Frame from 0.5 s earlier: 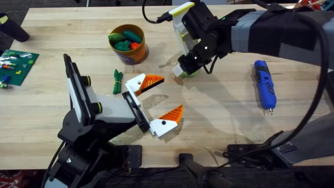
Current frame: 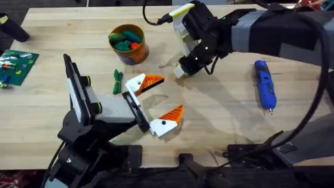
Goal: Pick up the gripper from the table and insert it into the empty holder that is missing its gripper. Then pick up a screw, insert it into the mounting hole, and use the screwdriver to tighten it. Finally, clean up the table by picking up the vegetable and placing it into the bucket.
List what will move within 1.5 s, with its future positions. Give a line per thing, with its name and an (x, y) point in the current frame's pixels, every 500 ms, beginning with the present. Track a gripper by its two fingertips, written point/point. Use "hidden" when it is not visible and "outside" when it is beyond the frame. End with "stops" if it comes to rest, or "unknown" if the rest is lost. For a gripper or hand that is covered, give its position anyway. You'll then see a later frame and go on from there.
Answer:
right gripper: (189, 70)/(186, 61) (190, 70)/(187, 62) (192, 65)/(189, 54) (194, 60)/(190, 47)

